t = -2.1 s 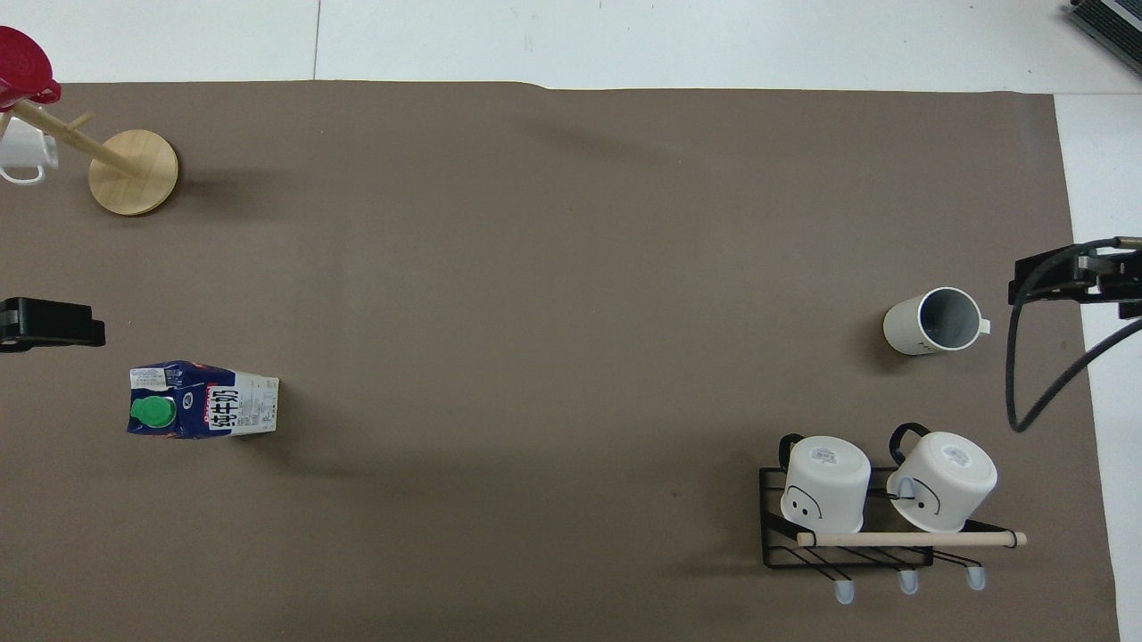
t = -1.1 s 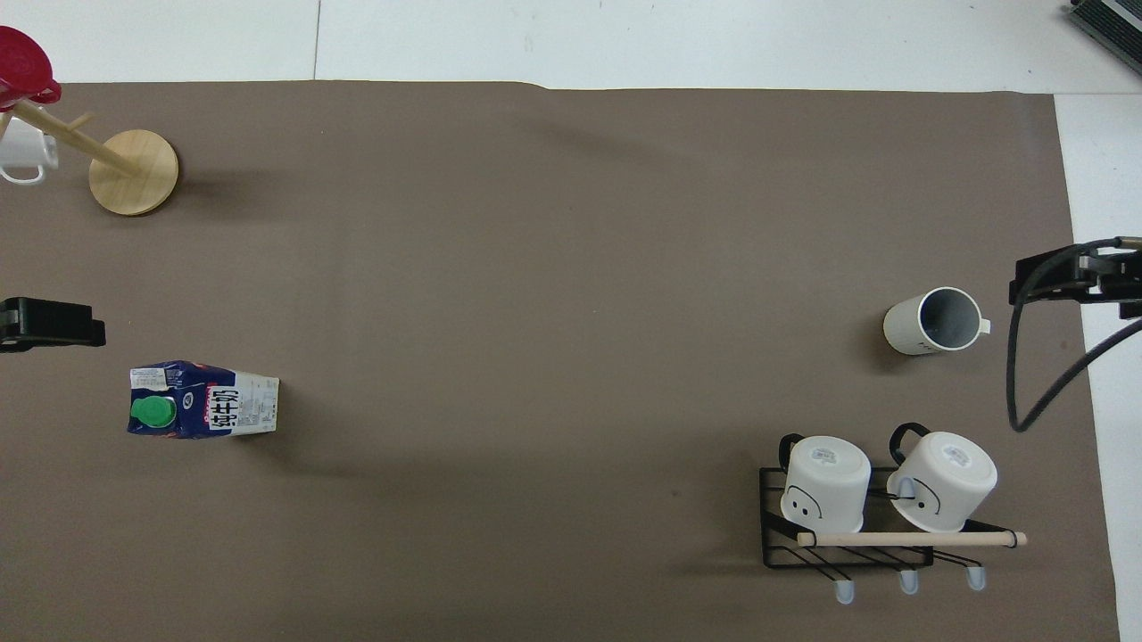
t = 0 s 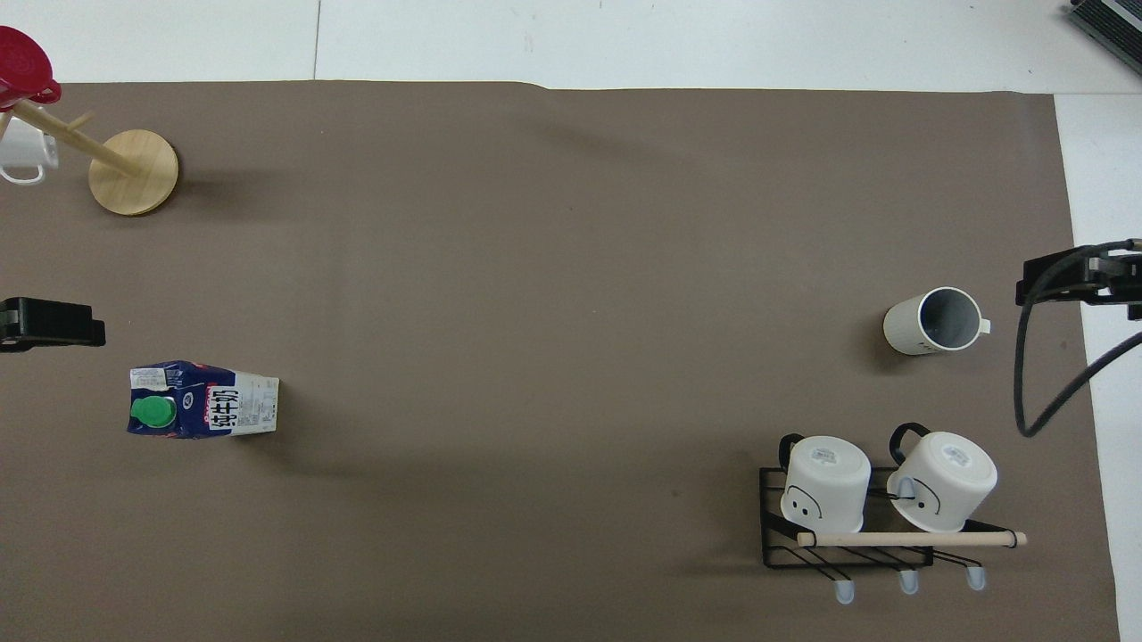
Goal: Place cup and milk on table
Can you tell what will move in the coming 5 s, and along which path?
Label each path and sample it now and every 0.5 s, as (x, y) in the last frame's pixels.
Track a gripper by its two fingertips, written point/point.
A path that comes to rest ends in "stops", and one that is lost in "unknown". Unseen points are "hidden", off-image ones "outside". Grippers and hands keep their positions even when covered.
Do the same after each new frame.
white mug with grey interior: (933, 321) (933, 321) (933, 321) (933, 321) (933, 321) (933, 321) (933, 321) (938, 314) (867, 292) hidden hidden
robot's left gripper: (91, 332)/outside (91, 332)/outside (99, 332)/outside (110, 333)/(6, 345) (110, 349)/(6, 360) (145, 402)/(51, 406) (167, 391)/(78, 392) (176, 400)/(94, 399) (189, 406)/(110, 403) (186, 404)/(125, 401) (180, 403)/(139, 401)
robot's right gripper: (1131, 307)/(1026, 294) outside/(1048, 299) (1072, 324)/(981, 311) (1000, 334)/(922, 323) (966, 318)/(896, 308) (951, 323)/(885, 315) (925, 321)/(901, 320) (915, 312)/(912, 312) (849, 276)/(846, 276) (715, 307)/(712, 306) (611, 344)/(608, 343)

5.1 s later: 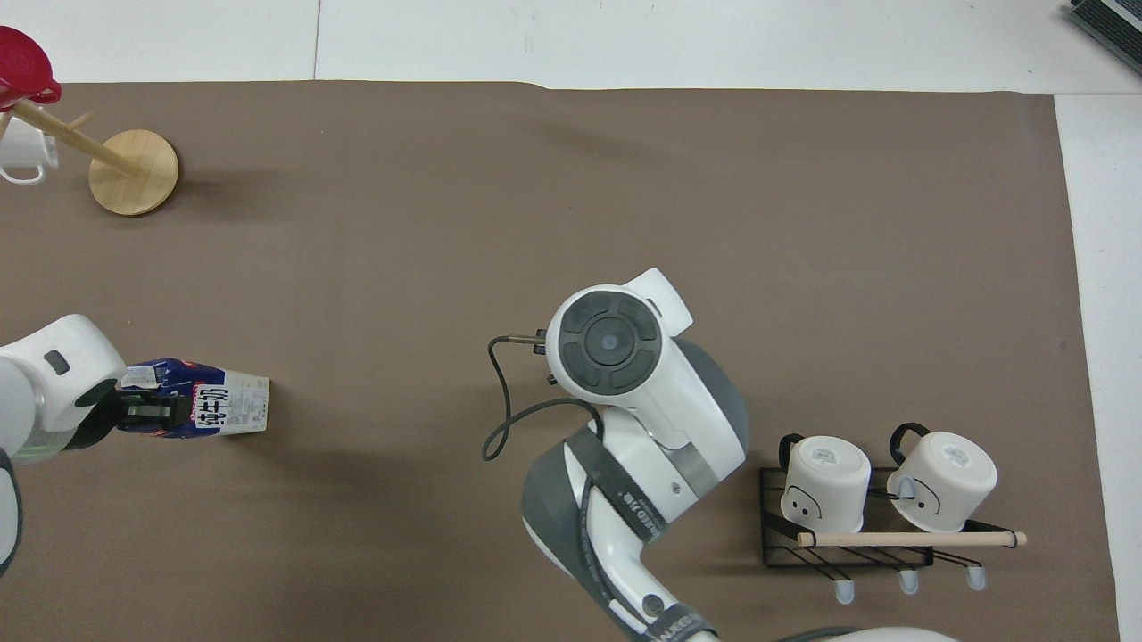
blue milk carton with green cap: (193, 398) (194, 396) (203, 387) (271, 368) (397, 366) (458, 389) (472, 392) stops
robot's left gripper: (180, 403)/(139, 401) (179, 401)/(141, 400) (185, 391)/(150, 392) (257, 364)/(223, 368) (391, 365)/(358, 371) (451, 386)/(419, 391) (468, 389)/(437, 394) (484, 382)/(423, 392) (495, 362)/(421, 376) (428, 339)/(349, 352) (226, 326)/(138, 345)
robot's right gripper: (594, 349)/(591, 349) (542, 365)/(536, 364) (570, 357)/(512, 345) (685, 310)/(614, 281) (809, 308)/(735, 276) (937, 304)/(856, 276) (1040, 280)/(951, 248) (1137, 302)/(1029, 270) (1140, 303)/(1029, 277) (1129, 307)/(1017, 290) (1123, 313)/(1011, 297)

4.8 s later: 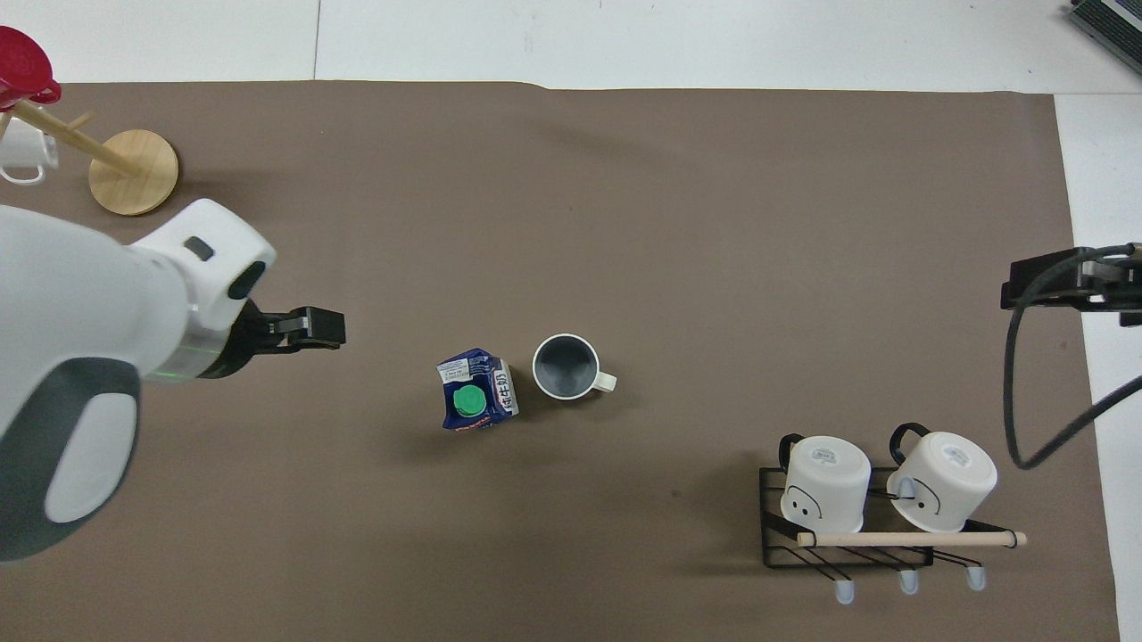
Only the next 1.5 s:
robot's left gripper: (327, 337)/(243, 350) (154, 313)/(63, 336) (145, 307)/(52, 330) (123, 317)/(21, 338)

